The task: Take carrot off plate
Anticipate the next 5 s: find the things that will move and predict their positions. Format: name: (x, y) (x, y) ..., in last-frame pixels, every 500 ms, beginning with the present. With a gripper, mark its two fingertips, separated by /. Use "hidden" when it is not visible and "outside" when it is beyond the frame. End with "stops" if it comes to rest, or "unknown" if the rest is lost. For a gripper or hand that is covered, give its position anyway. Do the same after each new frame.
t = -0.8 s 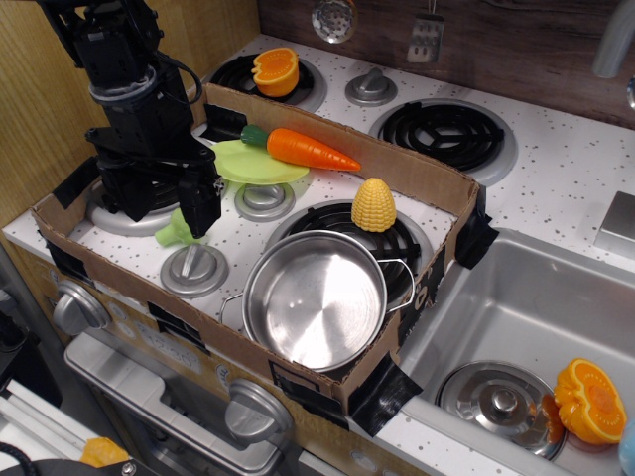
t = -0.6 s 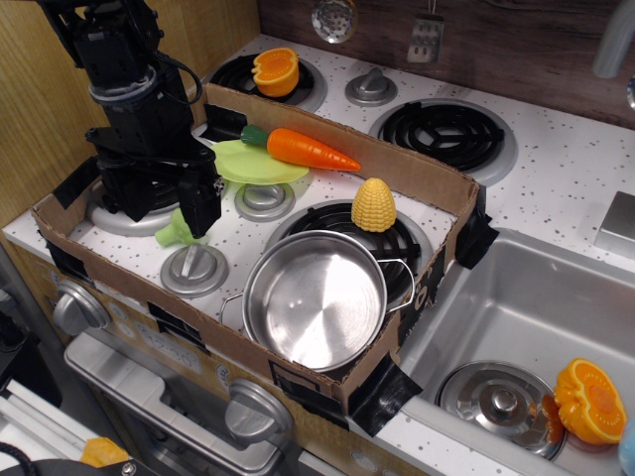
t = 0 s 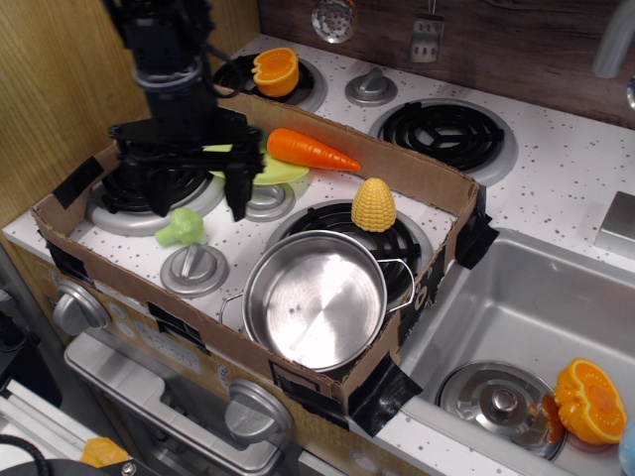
orange toy carrot: (300, 149) (300, 149) (300, 149) (300, 149) (298, 149) (295, 149) (292, 150) (288, 149) (271, 150) (256, 153) (244, 149)
black robot gripper: (162, 215)/(239, 219) (170, 165)/(253, 152) (202, 155)/(272, 136) (233, 145)/(291, 121) (254, 145)/(303, 117) (258, 161)/(303, 129) (263, 178)/(304, 141) (267, 178)/(306, 142) (260, 180)/(295, 153) (256, 182)/(287, 162) (250, 181)/(278, 161)

